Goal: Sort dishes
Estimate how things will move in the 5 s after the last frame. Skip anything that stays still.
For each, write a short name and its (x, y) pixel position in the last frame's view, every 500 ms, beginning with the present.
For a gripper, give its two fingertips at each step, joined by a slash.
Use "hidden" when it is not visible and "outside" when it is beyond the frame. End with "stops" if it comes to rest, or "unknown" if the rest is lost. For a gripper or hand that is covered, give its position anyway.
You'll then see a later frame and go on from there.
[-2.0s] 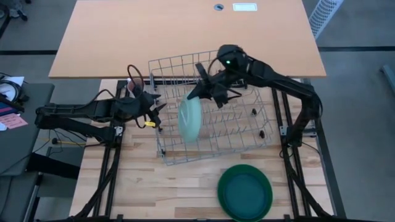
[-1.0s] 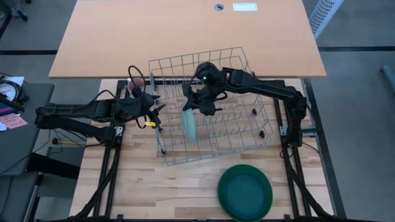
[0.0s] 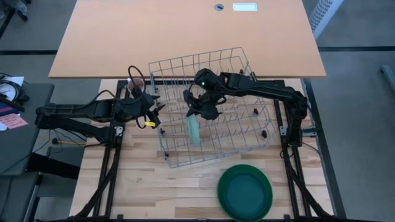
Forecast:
small mint green plate: (193, 128) (192, 126) (192, 124) (192, 122) (195, 125) (199, 131) (199, 131) (199, 132) (200, 132) (203, 131) (205, 132)
wire dish rack: (210, 108) (210, 107) (211, 107) (212, 108) (214, 111) (217, 114) stops
robot's left gripper: (160, 97)/(165, 104) (160, 97)/(165, 105) (160, 97)/(165, 105) (160, 97)/(165, 105) (160, 98)/(164, 106) (171, 103)/(174, 111) (183, 108)/(184, 118) (186, 115)/(186, 124) stops
robot's right gripper: (188, 116)/(187, 116) (187, 113)/(187, 113) (187, 109)/(187, 109) (190, 109)/(190, 108) (192, 113)/(191, 113) (194, 118)/(194, 118) (195, 119)/(195, 118) (196, 119)/(194, 118) (197, 117)/(194, 115) (202, 120)/(196, 114) (204, 120)/(197, 110)

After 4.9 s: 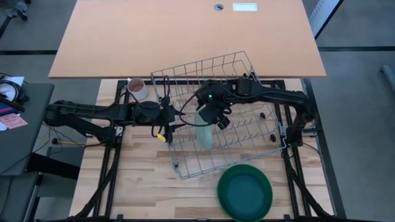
small mint green plate: (204, 131) (209, 138) (209, 138) (210, 138) (210, 138) (210, 138) (208, 137) (203, 135) (198, 133) stops
wire dish rack: (217, 115) (217, 115) (217, 115) (217, 115) (217, 115) (217, 115) (216, 115) (213, 114) (209, 111) stops
robot's left gripper: (185, 115)/(186, 124) (186, 116)/(186, 126) (185, 118)/(185, 127) (186, 128)/(185, 137) (181, 158)/(178, 167) (182, 173)/(179, 182) (183, 174)/(180, 184) (175, 168)/(173, 177) (165, 160)/(164, 169) (161, 159)/(159, 169) (156, 152)/(155, 161)
robot's right gripper: (203, 120)/(197, 111) (207, 116)/(205, 103) (213, 133)/(214, 121) (235, 156)/(237, 143) (242, 170)/(244, 157) (241, 169)/(244, 155) (236, 162)/(240, 148) (227, 160)/(231, 148) (225, 162)/(228, 150) (235, 176)/(237, 166) (244, 182)/(247, 173)

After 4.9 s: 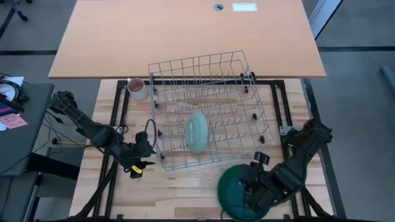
dark teal plate: (245, 195) (245, 195) (245, 195) (246, 195) (247, 197) (248, 199) (248, 196) (236, 180) (218, 170) (224, 153) (226, 150)
robot's left gripper: (156, 154)/(155, 163) (156, 144)/(156, 154) (156, 144)/(156, 154) (159, 145)/(158, 155) (159, 146)/(159, 155) (159, 145)/(159, 154) (161, 145)/(160, 155) (161, 145)/(160, 155) (161, 144)/(161, 154) (176, 177)/(172, 187) (193, 190)/(188, 199)
robot's right gripper: (243, 181)/(246, 172) (253, 181)/(256, 173) (259, 183)/(264, 173) (257, 187)/(262, 178) (256, 188)/(260, 181) (258, 183)/(259, 182) (258, 175)/(258, 175) (244, 159)/(244, 159) (226, 141)/(226, 141) (235, 124)/(235, 124) (237, 124)/(237, 124)

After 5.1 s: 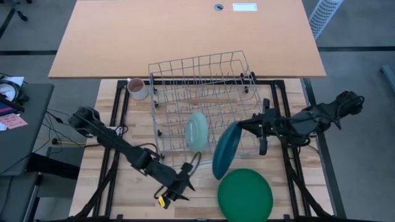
dark teal plate: (226, 150) (231, 148) (236, 146) (239, 145) (239, 145) (239, 145) (239, 146) (235, 149) (242, 147) (247, 140) (253, 135)
large green plate: (245, 197) (245, 197) (245, 197) (246, 196) (249, 194) (252, 192) (248, 187) stops
robot's left gripper: (195, 193)/(190, 201) (198, 208)/(192, 215) (211, 214)/(205, 221) (222, 215)/(217, 221) (227, 202)/(222, 209) (229, 189)/(225, 196) (221, 178)/(218, 185) (209, 182)/(205, 189) (196, 162)/(193, 171) (178, 134)/(178, 144) (157, 115)/(159, 124)
robot's right gripper: (238, 124)/(238, 124) (248, 119)/(248, 119) (248, 119)/(248, 118) (248, 119)/(248, 118) (248, 119)/(248, 118) (248, 119)/(248, 118) (247, 120)/(247, 120) (244, 122)/(244, 122) (249, 118)/(249, 117) (248, 112)/(248, 112) (242, 111)/(242, 111)

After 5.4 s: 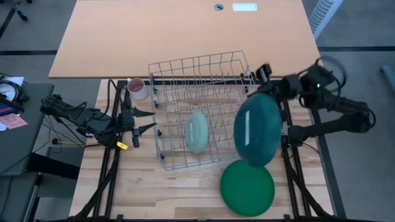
dark teal plate: (257, 130) (259, 138) (253, 146) (233, 125) (215, 101) (220, 96) (224, 94) (226, 95) (223, 115) (228, 143) (250, 158)
robot's right gripper: (249, 98)/(248, 98) (241, 111)/(241, 111) (230, 118)/(230, 118) (222, 92)/(222, 92) (234, 69)/(234, 69) (243, 73)/(243, 73) (245, 80)/(245, 80) (245, 84)/(245, 84) (233, 98)/(233, 97) (226, 122)/(226, 122) (230, 129)/(230, 129)

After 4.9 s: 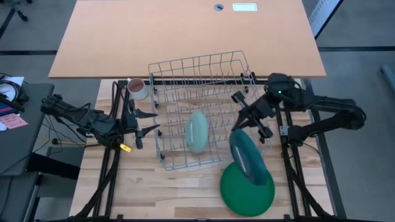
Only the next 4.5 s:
dark teal plate: (248, 157) (256, 161) (266, 169) (268, 173) (263, 171) (258, 169) (256, 167) (248, 158) (217, 125) (214, 120)
robot's left gripper: (158, 116)/(160, 125) (161, 116)/(163, 124) (161, 114)/(164, 122) (161, 114)/(164, 122) (161, 112)/(163, 120) (165, 112)/(167, 120) (167, 121)/(167, 129) (164, 114)/(165, 122) stops
robot's right gripper: (231, 130)/(231, 130) (239, 139)/(239, 139) (247, 149)/(247, 149) (248, 152)/(248, 152) (243, 147)/(243, 147) (239, 144)/(239, 144) (238, 142)/(237, 142) (235, 133)/(235, 132) (223, 100)/(223, 100) (222, 98)/(222, 98)

